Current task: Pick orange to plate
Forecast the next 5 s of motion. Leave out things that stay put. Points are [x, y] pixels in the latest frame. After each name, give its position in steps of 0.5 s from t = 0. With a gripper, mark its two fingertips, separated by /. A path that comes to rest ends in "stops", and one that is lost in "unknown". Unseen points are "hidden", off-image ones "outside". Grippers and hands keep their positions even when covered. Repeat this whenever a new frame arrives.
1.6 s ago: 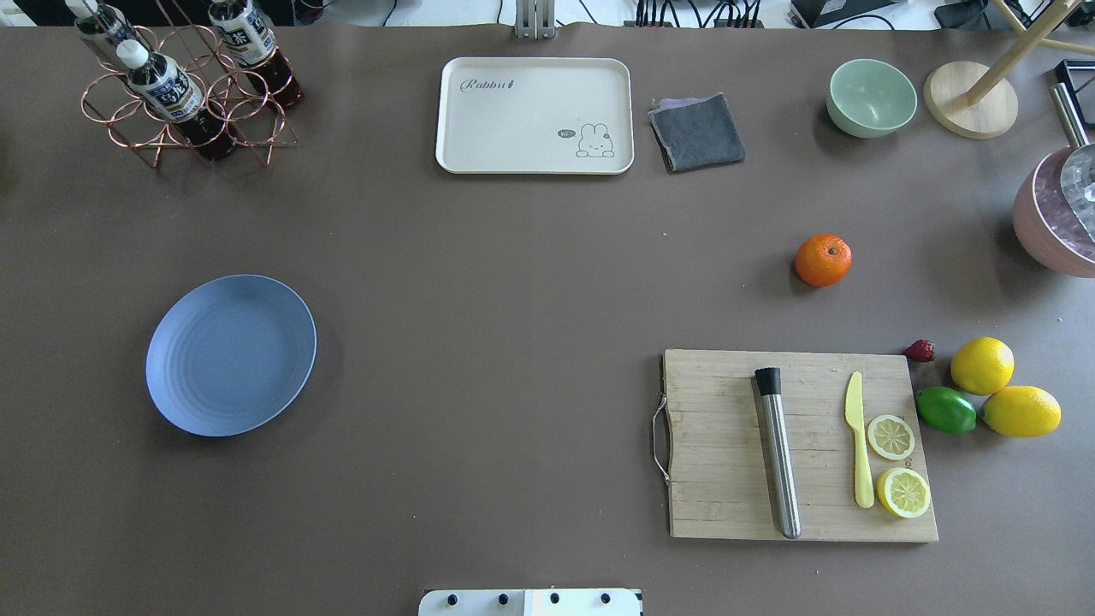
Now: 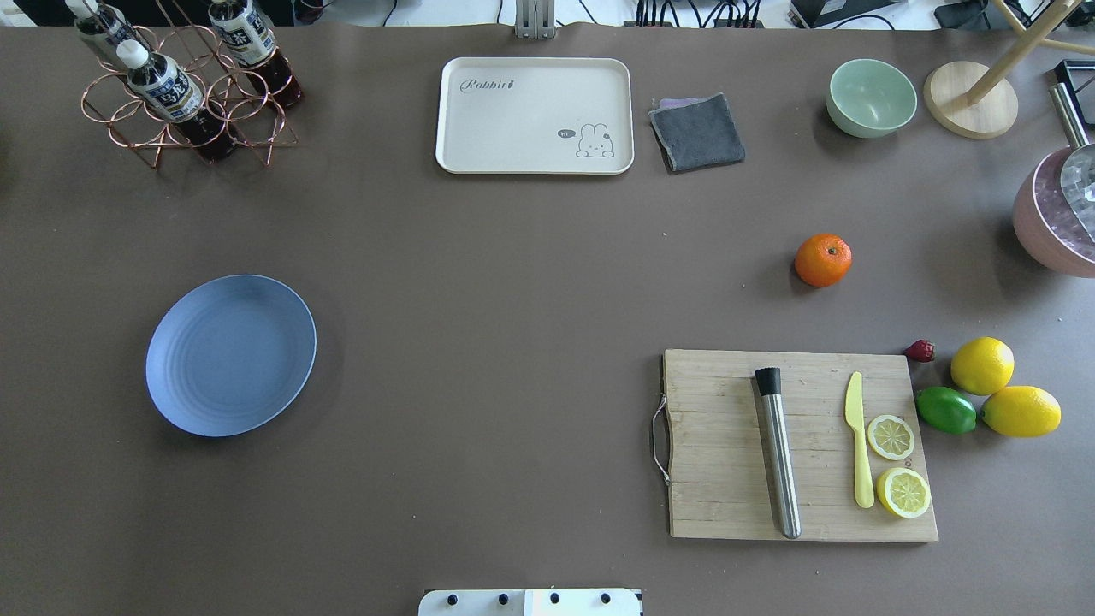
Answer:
blue plate: [231, 354] [231, 354] [231, 354] [231, 354] [231, 354] [236, 354] [247, 352] [258, 351] [328, 326] [464, 280] [505, 274]
robot's left gripper: outside outside outside outside/[21, 248] [96, 303]/[145, 305] [150, 337]/[193, 338] [158, 343]/[188, 345] [185, 340]/[189, 340] [246, 311]/[249, 311] [396, 281]/[399, 281] [454, 269]/[457, 269]
robot's right gripper: outside outside outside outside outside [1093, 265]/outside [1092, 265]/outside [1091, 265]/outside [1091, 265]/outside stops

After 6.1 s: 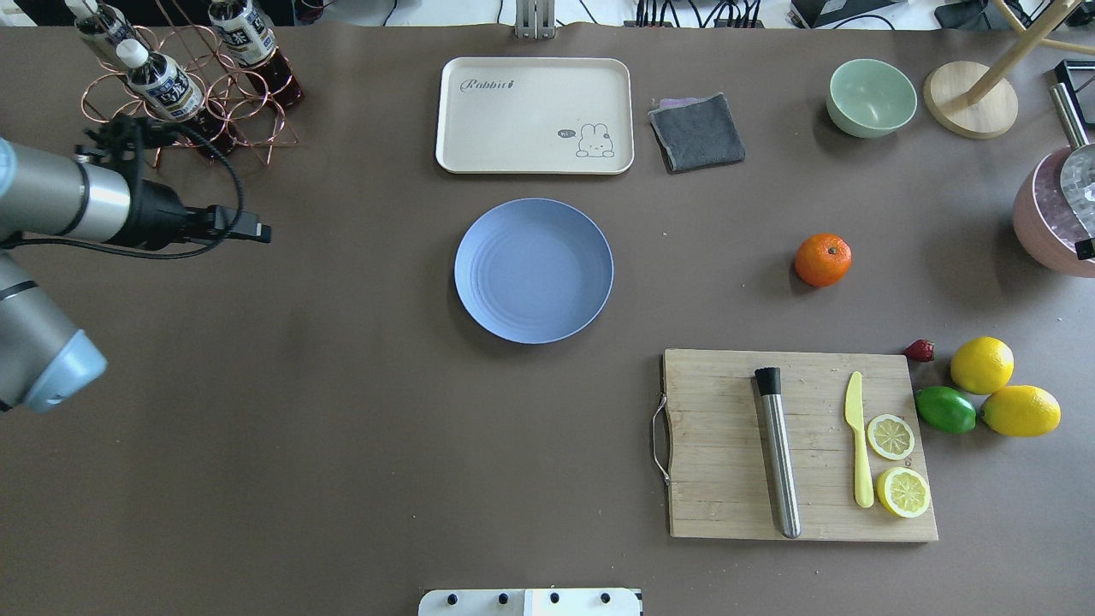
orange: [823, 260] [823, 260] [823, 260] [823, 260] [823, 260] [823, 260] [823, 260] [822, 258] [814, 246] [718, 227] [603, 236]
robot's left gripper: [222, 241]/[270, 238] outside/[22, 235] outside outside outside outside stops
robot's right gripper: [1076, 250]/outside [1077, 251]/outside [1077, 250]/outside [995, 234]/[1060, 229] [829, 228]/[889, 226] [798, 245]/[857, 242] [795, 258]/[853, 254] [792, 266]/[849, 261] [790, 258]/[837, 255] [702, 218]/[753, 224] [564, 227]/[612, 243]

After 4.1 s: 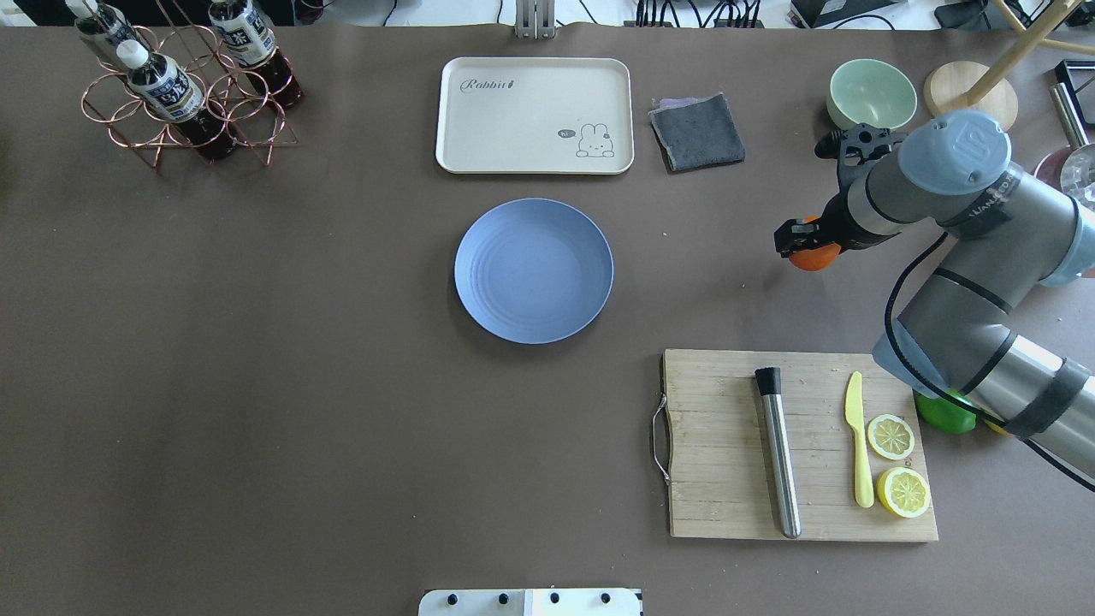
orange: [813, 243] [690, 222] [579, 241] [536, 258] [531, 267] stops
robot's right gripper: [782, 249]/[830, 246] [667, 215]/[718, 225] [547, 234]/[594, 250] [519, 251]/[563, 269] [518, 266]/[561, 283] [514, 263]/[559, 278] [564, 202]/[624, 219] [801, 173]/[869, 174] [1065, 183]/outside outside outside

